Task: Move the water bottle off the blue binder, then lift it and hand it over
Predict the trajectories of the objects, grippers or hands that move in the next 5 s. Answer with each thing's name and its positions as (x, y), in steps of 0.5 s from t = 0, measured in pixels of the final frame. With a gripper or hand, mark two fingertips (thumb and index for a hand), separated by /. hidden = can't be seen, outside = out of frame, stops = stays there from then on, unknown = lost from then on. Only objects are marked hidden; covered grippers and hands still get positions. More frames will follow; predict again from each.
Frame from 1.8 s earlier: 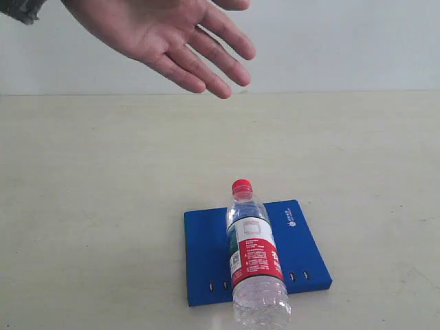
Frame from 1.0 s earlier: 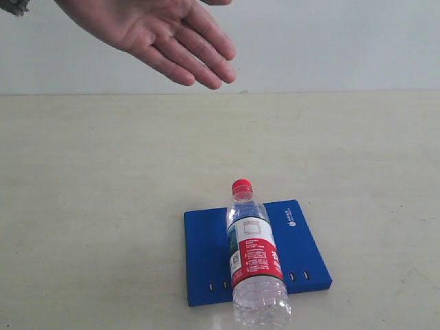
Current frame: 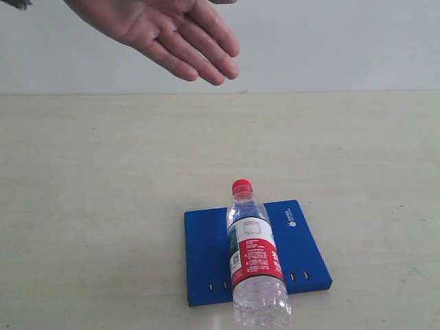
clear water bottle with red cap: (254, 256) (254, 256) (254, 256) (254, 256) (254, 256) (254, 256) (232, 264) (233, 271) (236, 268) (261, 194) (279, 146)
human hand: (234, 0)/(236, 52) (227, 10)/(224, 63) (221, 10)/(217, 63) (216, 8)/(212, 60) (210, 4)/(207, 53) (203, 0)/(201, 45) (202, 0)/(201, 44) (199, 1)/(199, 45) (189, 0)/(195, 38) (184, 0)/(191, 29) (182, 0)/(190, 26)
robot's right gripper: outside (360, 124)/(361, 124) (274, 130)/(298, 138) (246, 150)/(269, 159) (234, 167)/(255, 176) (232, 184)/(252, 194) (229, 191)/(249, 201) (221, 194)/(233, 203) (220, 185)/(233, 192) (273, 109)/(285, 115) (302, 74)/(313, 76)

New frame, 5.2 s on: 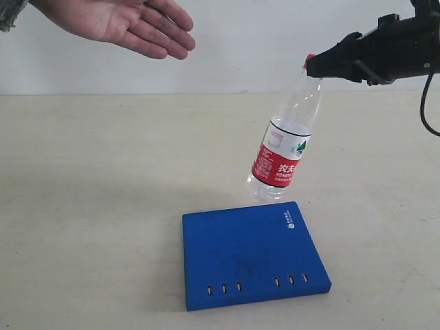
clear water bottle with red cap: (285, 134) (378, 86) (387, 118) (390, 134) stops
human hand: (182, 0)/(190, 26) (181, 0)/(188, 31) (186, 0)/(191, 36) (201, 7)/(203, 50) (211, 9)/(210, 56) (209, 5)/(208, 52) (195, 2)/(195, 43) (175, 1)/(178, 34) (165, 0)/(176, 17) (164, 0)/(179, 7) (158, 0)/(176, 1)
robot's left gripper: outside outside outside outside outside outside outside outside outside outside (85, 171)/(87, 171)
robot's right gripper: (307, 67)/(319, 68) (391, 40)/(412, 32) (396, 75)/(417, 68) (395, 88)/(416, 81) (402, 90)/outside outside (303, 34)/(329, 15) (298, 82)/(321, 64) (285, 129)/(305, 114) (277, 149)/(296, 135) (278, 147)/(299, 133)

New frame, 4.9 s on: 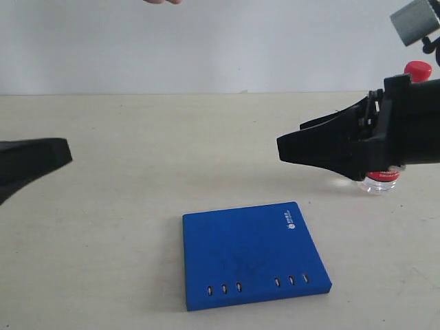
blue binder: (253, 255) (253, 255) (253, 255) (253, 255) (253, 255) (253, 255) (253, 255) (253, 255) (253, 255) (246, 254) (229, 250)
robot's left gripper: (65, 148)/(67, 148) (102, 210)/(105, 211) (98, 144)/(101, 146) (97, 144)/(100, 146) (56, 140)/(59, 141) (49, 139)/(52, 140) (163, 213)/(165, 215) (169, 218)/(183, 228) (168, 229)/(198, 246) (174, 231)/(203, 249) (178, 232)/(207, 250)
robot's right gripper: (278, 147)/(298, 134) (278, 147)/(299, 133) (278, 147)/(299, 133) (278, 148)/(298, 133) (278, 148)/(299, 132) (281, 144)/(303, 129) (286, 133)/(312, 127) (306, 240)/(336, 239) (307, 248)/(342, 252) (280, 266)/(309, 270) (284, 271)/(314, 275)

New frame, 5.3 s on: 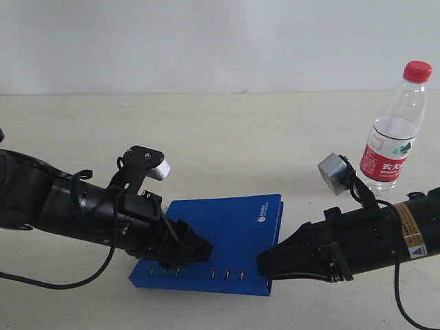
blue binder: (212, 245) (211, 239) (207, 230) (207, 225) (208, 220) (208, 221) (208, 221) (198, 200) (186, 171) (195, 196) (193, 195)
robot's left gripper: (185, 234)/(213, 252) (205, 236)/(231, 256) (204, 229)/(226, 256) (207, 232)/(224, 270) (205, 232)/(223, 272) (186, 228)/(204, 265) (187, 234)/(204, 271) (151, 196)/(160, 212) (165, 192)/(170, 202) (186, 207)/(187, 211) (139, 190)/(161, 219)
robot's right gripper: (255, 267)/(264, 271) (253, 253)/(256, 254) (254, 239)/(254, 239) (256, 211)/(256, 212) (258, 203)/(258, 203) (257, 205)/(257, 206) (259, 213)/(259, 213) (251, 236)/(253, 238) (245, 191)/(258, 219) (249, 173)/(260, 204) (249, 171)/(266, 194)

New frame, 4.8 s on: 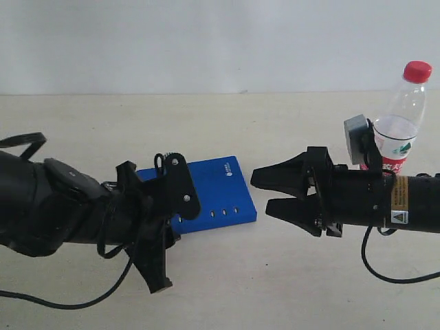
blue binder: (195, 196) (190, 195) (190, 195) (184, 193) (177, 191) (174, 190) (174, 189) (174, 189) (194, 191) (233, 195) (233, 195)
robot's left gripper: (172, 217)/(179, 236) (121, 181)/(150, 202) (124, 188)/(153, 204) (140, 199)/(167, 217) (124, 194)/(153, 210) (105, 187)/(137, 201) (82, 179)/(115, 184) (97, 177)/(128, 180) (138, 186)/(163, 186) (180, 213)/(199, 213) (175, 206)/(202, 203)
robot's right gripper: (250, 178)/(263, 206) (251, 145)/(272, 163) (240, 171)/(259, 189) (208, 185)/(220, 204) (188, 190)/(204, 205) (194, 172)/(216, 184) (225, 152)/(240, 171) (226, 155)/(236, 169) (226, 155)/(236, 169) (225, 141)/(236, 155) (241, 136)/(262, 148)

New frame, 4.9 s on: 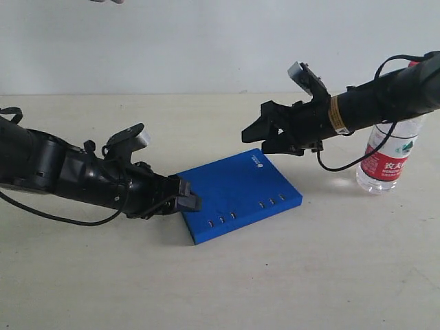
blue binder: (233, 195) (233, 195) (224, 194) (209, 196) (194, 194) (189, 189) (184, 184) (202, 218) (216, 242) stops
human hand: (103, 0)/(120, 0) (104, 0)/(122, 0) (104, 0)/(121, 1) (103, 0)/(121, 2) (106, 1)/(124, 5) (122, 3)/(142, 18) (137, 6)/(160, 31) (150, 3)/(172, 26) (142, 0)/(159, 9) (124, 0)/(140, 3) (112, 0)/(128, 2)
robot's left gripper: (175, 206)/(202, 203) (175, 206)/(202, 203) (172, 204)/(200, 201) (162, 195)/(176, 197) (144, 131)/(159, 134) (72, 70)/(76, 70) (32, 104)/(35, 105) (38, 127)/(41, 128) (87, 165)/(90, 166) (116, 235)/(132, 239) (114, 231)/(141, 237)
robot's right gripper: (239, 138)/(257, 148) (259, 147)/(280, 159) (241, 158)/(257, 175) (216, 186)/(217, 186) (200, 171)/(200, 171) (182, 133)/(182, 133) (191, 157)/(191, 157) (198, 121)/(198, 121) (218, 186)/(236, 180) (247, 239)/(278, 242) (270, 227)/(299, 239)

